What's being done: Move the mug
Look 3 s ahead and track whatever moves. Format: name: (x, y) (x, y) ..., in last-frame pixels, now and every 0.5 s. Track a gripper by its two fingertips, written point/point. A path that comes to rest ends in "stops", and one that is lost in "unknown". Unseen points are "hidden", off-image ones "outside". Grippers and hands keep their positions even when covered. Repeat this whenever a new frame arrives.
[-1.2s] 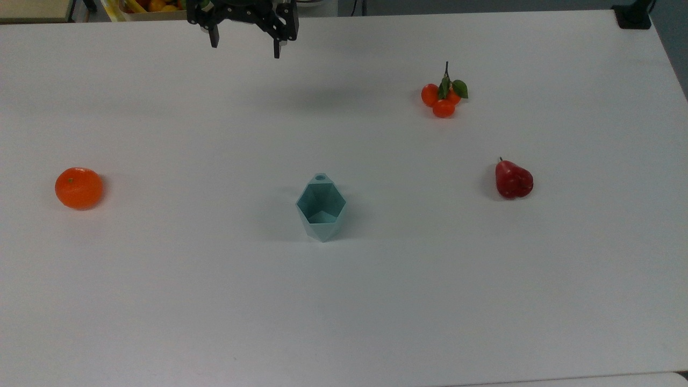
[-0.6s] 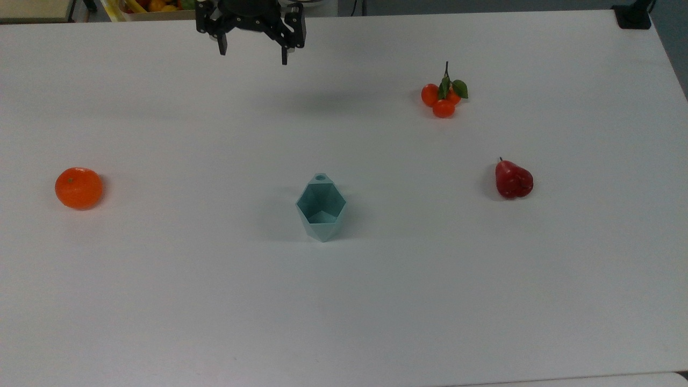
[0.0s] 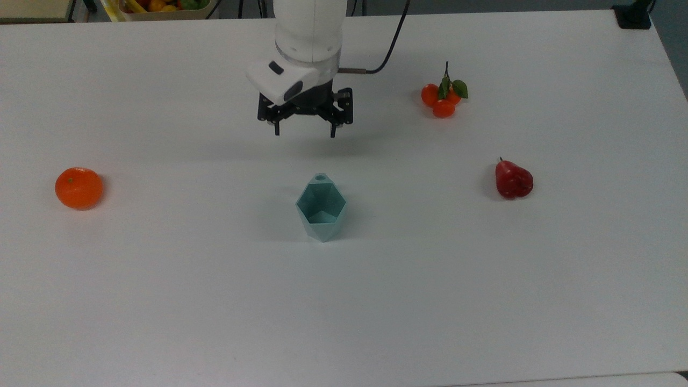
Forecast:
teal hexagonal mug: (321, 207) (321, 207) (320, 209) (316, 207) (297, 186) (266, 145) (265, 144)
gripper: (280, 133)/(331, 136) (288, 169)/(335, 172) (303, 184)/(331, 185) (312, 187)/(325, 187) (292, 161)/(306, 162) (267, 119)/(279, 121) (253, 100)/(293, 108)

